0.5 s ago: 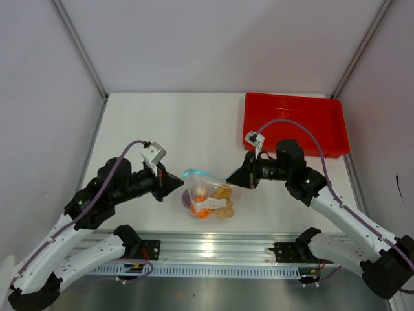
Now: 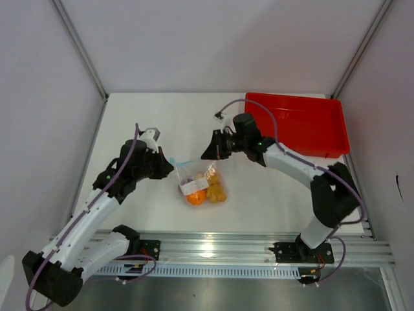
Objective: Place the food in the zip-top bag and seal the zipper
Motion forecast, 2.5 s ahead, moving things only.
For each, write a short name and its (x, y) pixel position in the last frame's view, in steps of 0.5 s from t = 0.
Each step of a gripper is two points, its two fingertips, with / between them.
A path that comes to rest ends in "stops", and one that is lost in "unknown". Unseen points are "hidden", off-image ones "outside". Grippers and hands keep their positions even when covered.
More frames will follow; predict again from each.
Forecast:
clear zip-top bag with food: (200, 182) (196, 154) (194, 143) stops
robot's left gripper: (172, 167)/(172, 167) (157, 141)/(175, 136) (158, 152)/(175, 152) (167, 177)/(181, 180) (173, 180)/(186, 183) (181, 186)/(193, 188)
robot's right gripper: (202, 157)/(202, 157) (199, 126)/(199, 126) (200, 123)/(204, 124) (203, 120)/(218, 123) (224, 125)/(245, 124) (255, 180)/(276, 183)

